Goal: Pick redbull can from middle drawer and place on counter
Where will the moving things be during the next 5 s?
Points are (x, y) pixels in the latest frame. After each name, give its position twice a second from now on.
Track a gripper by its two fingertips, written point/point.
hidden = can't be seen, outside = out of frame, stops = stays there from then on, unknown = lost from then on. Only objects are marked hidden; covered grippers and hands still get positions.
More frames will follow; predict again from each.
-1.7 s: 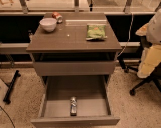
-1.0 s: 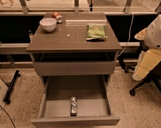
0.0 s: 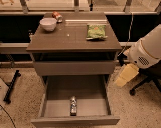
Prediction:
robot gripper with yellow fingers: (116, 86)/(124, 53) (105, 90)/(113, 59) (97, 92)/(107, 64) (90, 95)/(103, 68) (85, 95)/(99, 70) (78, 95)/(94, 75) (74, 96)/(91, 81) (72, 96)/(91, 84) (72, 96)/(90, 84) (70, 96)/(90, 89) (68, 97)/(90, 95)

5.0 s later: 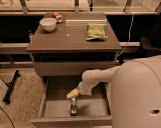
silver and blue Red Bull can: (73, 106) (73, 106) (73, 106) (74, 106) (77, 106) (76, 103) (74, 99) (78, 92) (90, 76) (102, 60) (103, 52)
robot gripper with yellow fingers: (68, 97)/(90, 95) (69, 100)/(89, 98) (69, 103)/(87, 102) (71, 105)/(85, 105) (73, 105)/(81, 105) (72, 102)/(78, 101) (71, 98)/(75, 96) (74, 91)/(78, 88) (85, 76)/(90, 72) (97, 61)/(103, 57) (98, 52)/(105, 49)

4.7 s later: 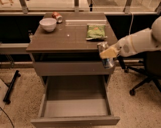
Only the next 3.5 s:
silver and blue Red Bull can: (106, 55) (102, 50) (99, 45) (93, 41) (85, 38) (77, 35) (72, 34) (71, 35)
robot gripper with yellow fingers: (101, 56)/(107, 52) (97, 51)/(104, 47) (94, 46)/(100, 42) (89, 42)/(95, 38) (80, 39)/(87, 35) (72, 36)/(78, 32) (68, 35)/(74, 31) (66, 36)/(72, 31)

